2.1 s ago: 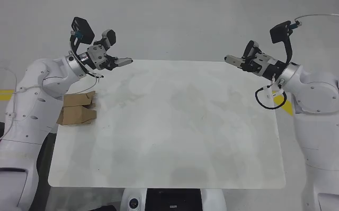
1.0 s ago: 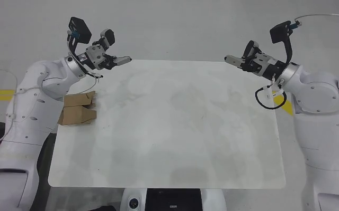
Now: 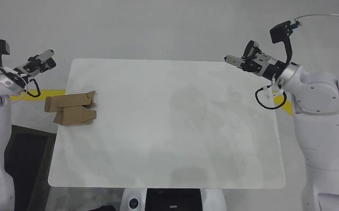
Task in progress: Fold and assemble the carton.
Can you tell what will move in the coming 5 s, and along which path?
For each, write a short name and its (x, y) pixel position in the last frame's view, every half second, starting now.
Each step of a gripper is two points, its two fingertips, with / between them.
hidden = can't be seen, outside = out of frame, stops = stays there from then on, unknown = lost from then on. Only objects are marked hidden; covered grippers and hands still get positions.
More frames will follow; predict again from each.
brown cardboard carton: (73, 108) (73, 108) (73, 108) (74, 108) (76, 102) (82, 81) (103, 63) (136, 66) (156, 83) (163, 96) (167, 103)
robot's left gripper: (51, 58)/(51, 51) (21, 82)/(23, 66) (38, 103)/(47, 86) (44, 110)/(52, 93) (54, 92)/(54, 92) (48, 62)/(48, 62) (73, 30)/(73, 29) (119, 36)/(119, 36) (152, 57)/(152, 57) (163, 72)/(163, 72) (170, 80)/(170, 80)
robot's right gripper: (225, 59)/(243, 46) (225, 59)/(243, 46) (225, 59)/(243, 46) (225, 59)/(243, 46) (225, 59)/(243, 46) (225, 59)/(243, 46) (225, 59)/(243, 46) (225, 59)/(243, 46) (221, 69)/(238, 55) (198, 88)/(206, 69) (180, 100)/(185, 77)

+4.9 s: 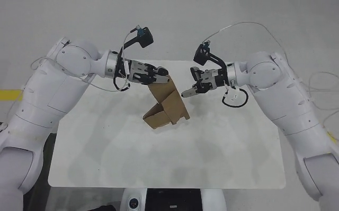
brown cardboard carton: (166, 104) (168, 102) (167, 99) (167, 99) (173, 90) (178, 82) (180, 80) (180, 81) (182, 81) (183, 80) (177, 92)
robot's left gripper: (169, 80)/(169, 80) (170, 76)/(170, 76) (168, 73)/(168, 73) (158, 50)/(159, 64) (143, 51)/(146, 64) (148, 70)/(151, 81) (152, 75)/(156, 86) (161, 94)/(164, 95) (165, 95)/(168, 88) (170, 90)/(170, 90) (163, 98)/(163, 98)
robot's right gripper: (183, 97)/(189, 75) (176, 109)/(176, 84) (169, 102)/(169, 100) (167, 99)/(167, 99) (176, 83)/(176, 83) (185, 76)/(185, 76) (183, 76)/(183, 76) (187, 77)/(187, 77) (187, 79)/(187, 79) (187, 78)/(187, 78) (206, 71)/(196, 87)

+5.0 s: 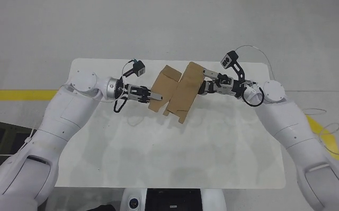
brown cardboard carton: (177, 92) (177, 103) (177, 107) (176, 102) (174, 94) (172, 87) stops
robot's left gripper: (163, 98)/(163, 98) (161, 110)/(161, 110) (162, 113)/(162, 113) (160, 112)/(160, 112) (155, 99)/(150, 83) (154, 92)/(148, 74) (151, 91)/(143, 74) (150, 86)/(142, 68) (152, 85)/(145, 66) (155, 86)/(153, 74) (156, 86)/(156, 81)
robot's right gripper: (206, 71)/(196, 87) (204, 86)/(196, 98) (193, 94)/(191, 98) (192, 98)/(192, 98) (193, 86)/(192, 86) (188, 81)/(188, 82) stops

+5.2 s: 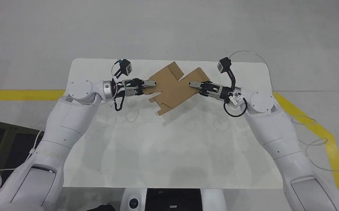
brown cardboard carton: (175, 88) (169, 89) (164, 91) (167, 100) (168, 104) (171, 104) (173, 104) (174, 102) (176, 100) (172, 99) (170, 99)
robot's left gripper: (156, 86)/(156, 82) (156, 82)/(156, 82) (156, 87)/(156, 87) (160, 99)/(160, 99) (161, 101)/(161, 101) (160, 100)/(160, 100) (161, 102)/(161, 102) (158, 102)/(161, 102) (155, 101)/(151, 96) (159, 101)/(150, 94) (162, 98)/(159, 97)
robot's right gripper: (189, 83)/(189, 83) (194, 78)/(194, 83) (208, 86)/(200, 90) (182, 96)/(180, 97) (177, 97)/(177, 97) (174, 97)/(173, 99) (169, 99)/(169, 100) (168, 99)/(168, 99) (169, 96)/(169, 96) (165, 95)/(165, 95) (162, 95)/(162, 95)

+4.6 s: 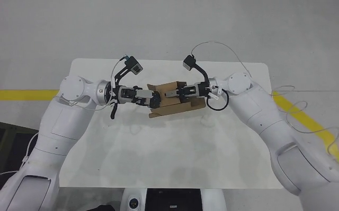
brown cardboard carton: (172, 99) (169, 99) (173, 100) (176, 103) (171, 114) (174, 104) (176, 95) (177, 81) (173, 79) stops
robot's left gripper: (160, 100)/(152, 94) (162, 97)/(160, 96) (160, 95)/(155, 92) (156, 94)/(155, 90) (158, 96)/(158, 93) (156, 92)/(156, 88) (160, 94)/(160, 92) (162, 96)/(162, 94) (164, 100)/(164, 99) (164, 99)/(165, 98) (163, 97)/(163, 97)
robot's right gripper: (165, 95)/(165, 95) (161, 95)/(161, 95) (168, 90)/(168, 90) (171, 100)/(171, 100) (165, 111)/(165, 111) (171, 99)/(171, 99) (171, 90)/(171, 90) (172, 77)/(172, 77) (168, 75)/(168, 75) (164, 79)/(164, 79) (164, 78)/(164, 78)

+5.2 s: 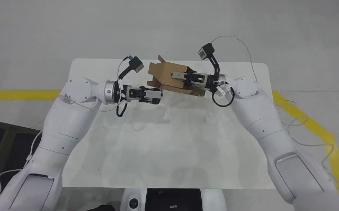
brown cardboard carton: (174, 78) (187, 86) (188, 90) (186, 92) (182, 94) (186, 84) (187, 80) (184, 84) (182, 86) (185, 88) (183, 96)
robot's left gripper: (161, 96)/(161, 95) (146, 87)/(153, 88) (148, 87)/(163, 92) (153, 89)/(168, 96) (154, 88)/(170, 94) (152, 87)/(167, 94) (155, 90)/(170, 98) (153, 85)/(168, 92) (155, 86)/(170, 94) (155, 86)/(170, 94) (144, 79)/(159, 82)
robot's right gripper: (171, 74)/(171, 75) (186, 83)/(186, 83) (186, 88)/(186, 88) (184, 89)/(184, 89) (178, 93)/(178, 93) (183, 83)/(183, 83) (183, 76)/(183, 77) (179, 84)/(179, 84) (177, 85)/(177, 85) (178, 84)/(178, 84) (181, 97)/(181, 97)

